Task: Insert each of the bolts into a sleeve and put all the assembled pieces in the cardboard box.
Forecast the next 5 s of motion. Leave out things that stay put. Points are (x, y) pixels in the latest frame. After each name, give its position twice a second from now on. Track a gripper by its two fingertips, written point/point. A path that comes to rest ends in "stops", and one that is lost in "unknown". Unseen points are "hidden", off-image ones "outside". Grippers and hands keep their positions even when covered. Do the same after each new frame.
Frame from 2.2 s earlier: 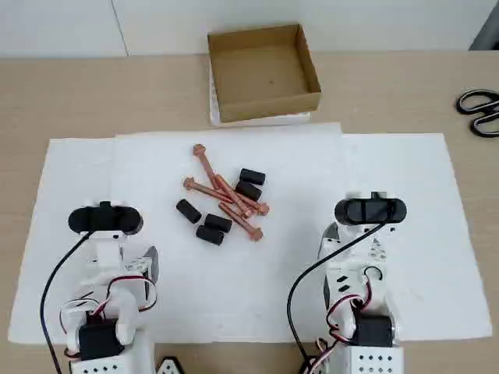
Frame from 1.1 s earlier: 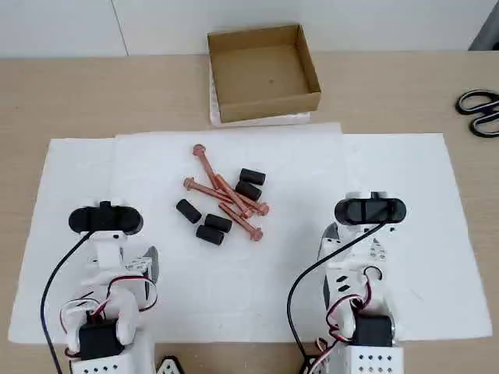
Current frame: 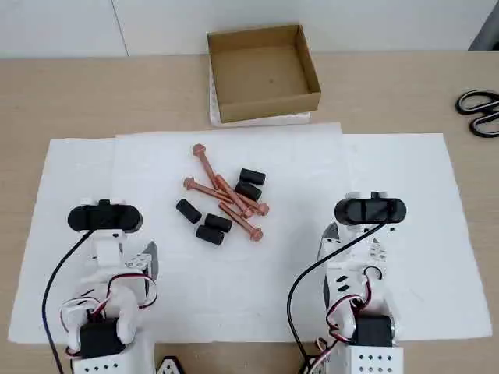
left gripper: (118, 245)/(153, 242) (117, 242)/(152, 238) (117, 242)/(152, 238) (117, 242)/(152, 238) (109, 243)/(144, 239) (71, 247)/(104, 239) (45, 240)/(78, 228) (27, 224)/(60, 210) (9, 209)/(43, 192) stops
right gripper: (335, 223)/(370, 224) (371, 204)/(408, 209) (439, 152)/(486, 160) (374, 120)/(415, 121) (237, 181)/(267, 170) (203, 191)/(232, 176) (187, 199)/(215, 182) (184, 206)/(210, 188) (181, 213)/(205, 193) (181, 221)/(202, 203) (182, 218)/(197, 202)

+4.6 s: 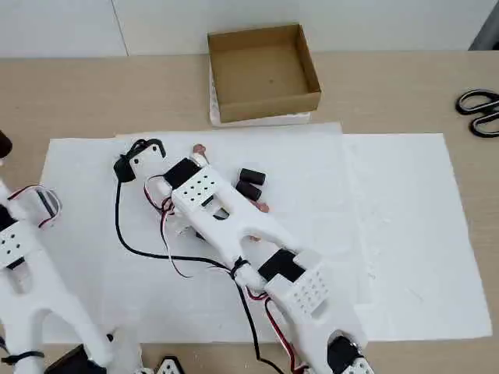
black sleeve: hidden hidden hidden (320, 178) (320, 200) (309, 201) stops
left gripper: (9, 209)/(43, 192) (9, 209)/(43, 192) (58, 190)/(94, 180) (98, 174)/(135, 170) (103, 174)/(141, 170) stops
right gripper: (182, 221)/(201, 204) (182, 217)/(196, 201) (253, 192)/(270, 184) (311, 179)/(330, 176) (311, 203)/(329, 199) (299, 205)/(319, 200) (298, 206)/(325, 200) (295, 204)/(327, 197) (297, 201)/(325, 195) (300, 198)/(324, 194) (302, 196)/(324, 194)

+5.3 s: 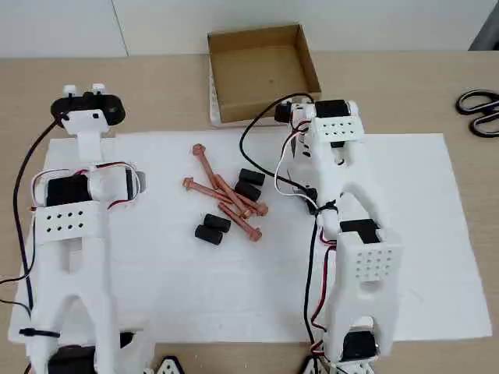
black sleeve: (311, 199) (311, 199) (311, 199) (311, 199) (314, 199) (328, 183) (335, 185) (338, 185) (341, 184) stops
left gripper: (104, 176)/(142, 172) (104, 176)/(142, 172) (104, 176)/(142, 172) (104, 176)/(142, 172) (104, 176)/(142, 172) (114, 175)/(150, 172) (148, 159)/(184, 160) (191, 168)/(225, 173) (189, 183)/(220, 180) (187, 193)/(215, 185) (186, 195)/(213, 183)
right gripper: (302, 196)/(326, 194) (296, 202)/(324, 196) (293, 206)/(327, 199) (300, 202)/(323, 198) (305, 202)/(324, 198) (319, 183)/(338, 180) (326, 184)/(344, 182) (329, 184)/(348, 182) (332, 183)/(351, 182) stops

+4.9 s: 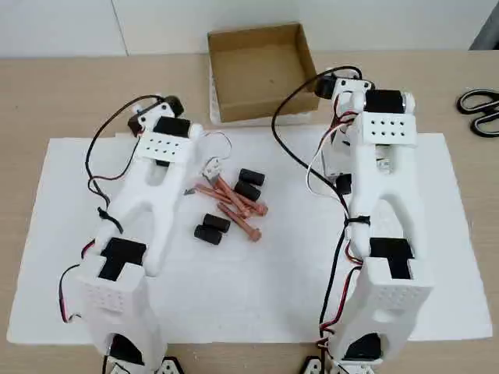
copper bolt: (208, 191) (208, 193) (207, 194) (203, 194) (194, 181) (172, 184) (167, 200) stops
copper bolt: (234, 196) (234, 197) (232, 199) (226, 203) (224, 205) stops
copper bolt: (241, 222) (241, 222) (239, 223) (233, 230) (230, 233) stops
black sleeve: (218, 223) (218, 223) (215, 226) (206, 241) stops
black sleeve: (209, 235) (209, 235) (207, 238) (198, 253) (194, 259) stops
left gripper: (186, 194)/(214, 182) (186, 200)/(212, 186) (187, 200)/(211, 187) (190, 194)/(203, 186) (183, 178)/(196, 172) (166, 177)/(178, 177) (162, 194)/(174, 196) (162, 196)/(174, 198) (162, 194)/(174, 196) stops

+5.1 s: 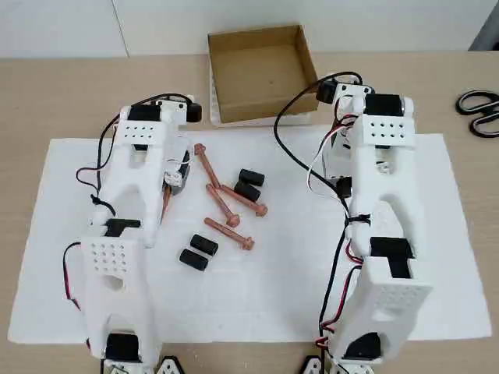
black sleeve: (345, 187) (351, 170) (368, 129) hidden (359, 201) (344, 196) (320, 203) (292, 206) (284, 208) (277, 211) (273, 213)
copper bolt: (167, 200) (163, 172) (148, 167) (142, 166) (169, 158) (204, 151) (206, 156) (226, 162) (241, 163) (245, 164) (250, 165)
left gripper: (162, 192)/(174, 194) (159, 167)/(171, 170) (144, 151)/(156, 153) (135, 149)/(148, 148) (160, 146)/(174, 144) (197, 147)/(213, 146) (198, 152)/(215, 152) (218, 157)/(235, 157) (233, 157)/(250, 157) (237, 158)/(255, 158) (241, 158)/(260, 158)
right gripper: (335, 185)/(354, 185) (341, 167)/(360, 168) (357, 137)/(380, 137) (358, 175)/(385, 176) (344, 192)/(372, 193) (331, 190)/(357, 190) (308, 198)/(332, 195) (278, 202)/(303, 197) (271, 205)/(295, 199) (265, 209)/(288, 202) (262, 211)/(284, 203)

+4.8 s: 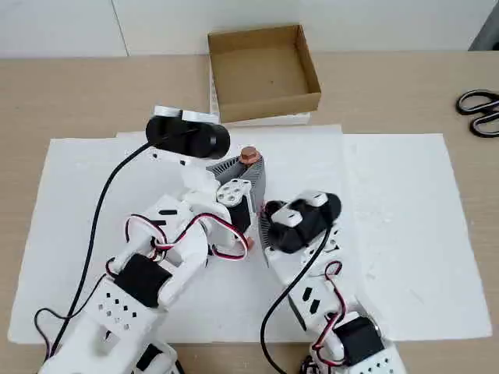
black sleeve: (274, 212) (271, 213) (270, 214) (270, 215) (271, 215) (271, 215) hidden hidden hidden (278, 213) (304, 203)
copper bolt: (249, 164) (252, 165) (252, 166) (254, 168) (259, 175) (260, 182) (263, 191) (263, 202) (265, 210) (277, 209) (304, 200)
left gripper: (240, 158)/(258, 158) (243, 159)/(262, 159) (244, 160)/(262, 160) (246, 162)/(264, 162) (250, 169)/(268, 171) (252, 176)/(270, 179) (255, 186)/(272, 189) (254, 198)/(272, 202) (243, 196)/(268, 215) (208, 189)/(244, 214) (146, 182)/(193, 190)
right gripper: (263, 210)/(285, 203) (260, 213)/(281, 204) (260, 214)/(281, 205) (259, 215)/(280, 206) (260, 215)/(280, 206) (260, 215)/(280, 206) (260, 215)/(280, 206) (260, 215)/(280, 206) (258, 216)/(279, 206) (267, 211)/(289, 203) (292, 197)/(315, 193)

